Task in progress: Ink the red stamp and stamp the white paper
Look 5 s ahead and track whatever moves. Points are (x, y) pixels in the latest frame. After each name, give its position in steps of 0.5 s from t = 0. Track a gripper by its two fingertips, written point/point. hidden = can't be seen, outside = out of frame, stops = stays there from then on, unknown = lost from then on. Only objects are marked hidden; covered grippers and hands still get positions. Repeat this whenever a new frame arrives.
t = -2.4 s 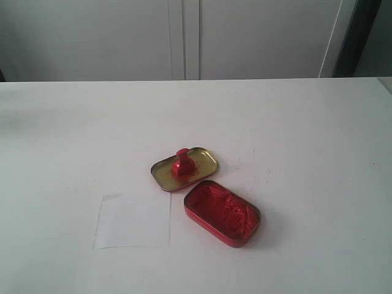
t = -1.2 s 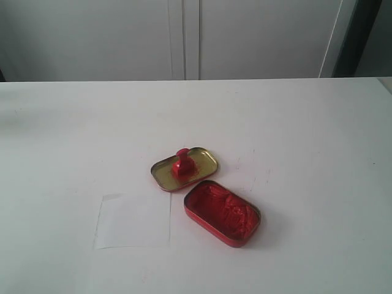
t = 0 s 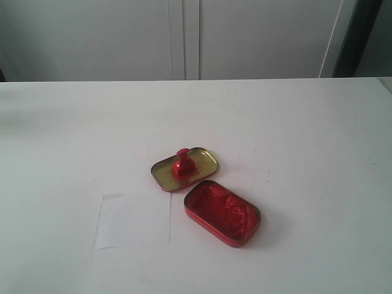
robot's right gripper: outside outside outside (371, 124)/(371, 124) (317, 114)/(317, 114) (287, 115)/(287, 115) (235, 120)/(235, 120) (208, 128)/(209, 128) (203, 129)/(203, 129) (187, 140)/(187, 140) (177, 139)/(177, 139)

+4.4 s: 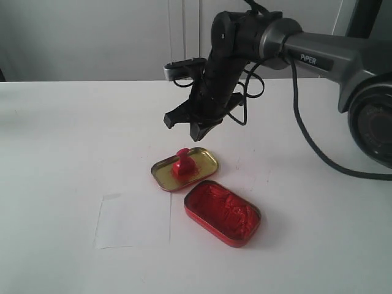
red stamp: (183, 164) (183, 164) (183, 164) (183, 164) (183, 164) (183, 164) (183, 165) (182, 156) (180, 140) stops
robot's right gripper: (193, 140)/(193, 140) (176, 138)/(176, 138) (178, 146)/(178, 145) (183, 152)/(176, 137) (184, 162)/(177, 147) (185, 168)/(178, 154) (185, 171)/(179, 157) (182, 166)/(181, 161) (178, 147)/(179, 142) (175, 138)/(179, 134) (177, 141)/(183, 138)

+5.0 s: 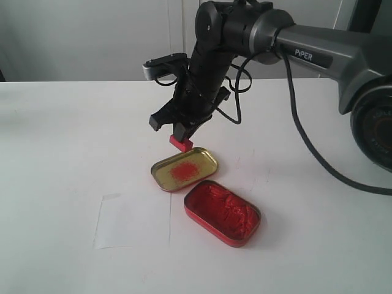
red stamp: (182, 138) (196, 146) (211, 154) (233, 174) (258, 207) (246, 206) (239, 208) (233, 211) (223, 202) (219, 200) (216, 197)
robot's right gripper: (177, 141)/(183, 138) (181, 144)/(187, 142) (193, 146)/(200, 144) (229, 174)/(236, 170) (256, 213)/(262, 208) (237, 211)/(244, 206) (236, 208)/(242, 203) (234, 210)/(240, 206) (224, 202)/(229, 197) (217, 198)/(222, 193) (212, 195)/(217, 191)

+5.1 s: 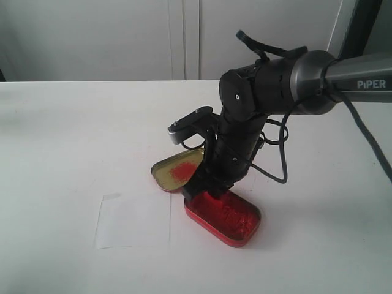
red stamp: (216, 196) (216, 201) (217, 205) (217, 205) (218, 206) (222, 199) (222, 189) (215, 203) (216, 206) (216, 206) (215, 203)
red ink paste tin: (222, 213) (222, 213) (222, 213) (222, 213) (223, 214) (228, 209) (228, 200) (221, 214) (221, 216) stops
robot's right gripper: (213, 197)/(218, 192) (215, 215)/(221, 211) (217, 219)/(222, 215) (216, 218)/(221, 214) (214, 210)/(220, 206) (217, 200)/(223, 196) (218, 190)/(224, 186) (211, 202)/(217, 199) (212, 202)/(218, 199) (209, 208)/(214, 206) (212, 206)/(218, 205)

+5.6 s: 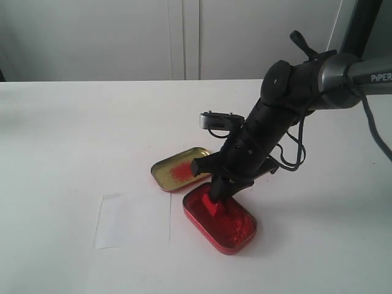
red stamp: (214, 200) (196, 185) (178, 171) (142, 157) (123, 170) (125, 190) (128, 197) (131, 202) (131, 207) stops
robot's right gripper: (210, 202)/(215, 201) (209, 203)/(215, 203) (197, 176)/(203, 176) (136, 158)/(143, 155) (119, 169)/(126, 165) (120, 195)/(126, 190) (129, 203)/(135, 198) (129, 203)/(134, 198) (131, 217)/(137, 212) stops

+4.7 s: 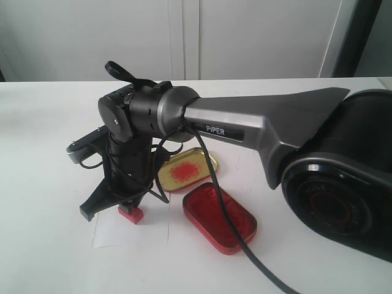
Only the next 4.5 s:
red stamp: (130, 208) (131, 209) (141, 214) (141, 205) (138, 192) (136, 185) (134, 185) (131, 172) (143, 146) (145, 127)
white paper sheet: (132, 219) (133, 219) (143, 225) (143, 219) (139, 211) (137, 206) stops
robot's right gripper: (133, 221)/(139, 217) (130, 216)/(136, 211) (138, 217)/(143, 213) (138, 209)/(144, 204) (137, 201)/(143, 196) (133, 188)/(138, 183) (132, 189)/(137, 184) (120, 183)/(127, 180) (142, 147)/(148, 147) (145, 124)/(150, 125)

